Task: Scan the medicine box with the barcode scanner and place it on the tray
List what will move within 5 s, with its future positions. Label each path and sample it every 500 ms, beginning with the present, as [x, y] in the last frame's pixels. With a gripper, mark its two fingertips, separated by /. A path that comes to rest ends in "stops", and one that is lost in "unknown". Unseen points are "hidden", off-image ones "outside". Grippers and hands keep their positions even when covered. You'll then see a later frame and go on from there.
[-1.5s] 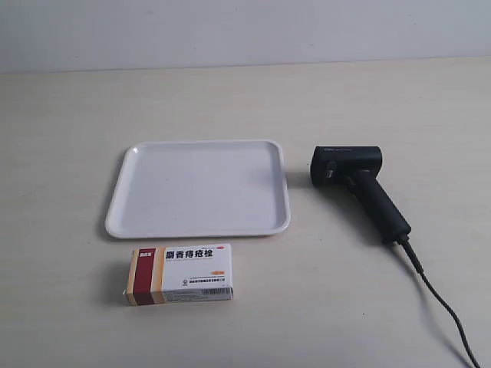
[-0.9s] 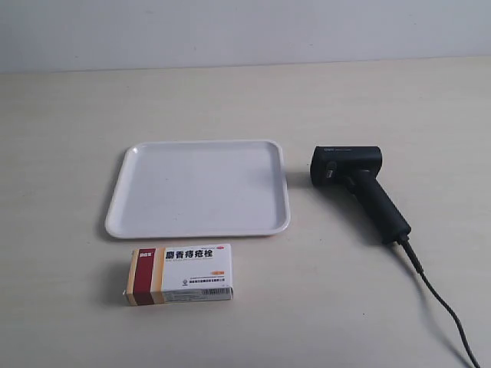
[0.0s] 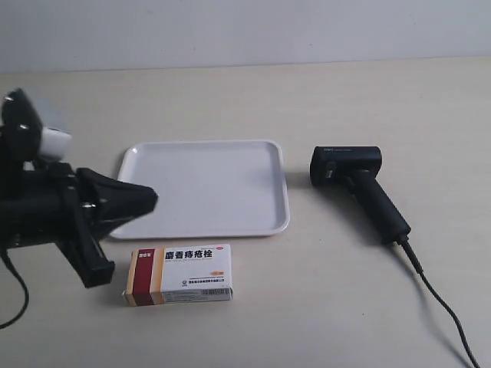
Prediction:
white and red medicine box: [179, 274] [185, 266] [191, 257] [191, 231] [184, 178] [171, 165] [175, 173] [177, 175] [176, 174] [163, 162] [180, 175]
black barcode scanner: [361, 190] [361, 190] [361, 190] [361, 190] [361, 190] [364, 184] [367, 171] [366, 162] [367, 158] [368, 153] [351, 180]
robot's left gripper: [150, 196]/[152, 198] [183, 221]/[198, 298] [187, 252]/[192, 308] [201, 176]/[207, 225] [197, 156]/[200, 196] [176, 145]/[181, 182] [179, 160]/[184, 195] [183, 159]/[188, 193] [178, 162]/[182, 197] [166, 149]/[173, 182] [176, 163]/[193, 188]
robot's right gripper: outside outside outside outside [374, 155]/[418, 154] [328, 185]/[380, 172] [352, 154]/[390, 135] [340, 158]/[374, 132] [344, 156]/[377, 131] [344, 157]/[377, 131] [330, 177]/[365, 163]

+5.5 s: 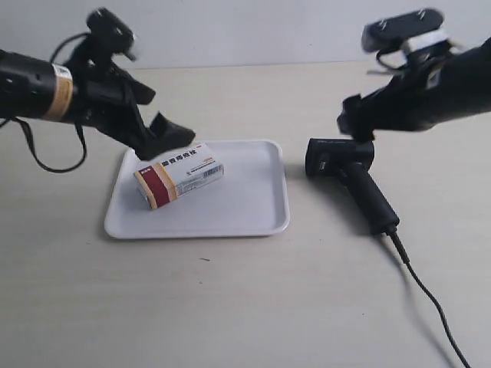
robot's left gripper: [156, 99]/[194, 139] [108, 119]/[110, 120] [63, 226]/[65, 228] outside outside outside stops
robot's right gripper: [337, 128]/[397, 111] [483, 53]/[485, 53] outside outside outside outside [489, 136]/outside outside outside outside outside

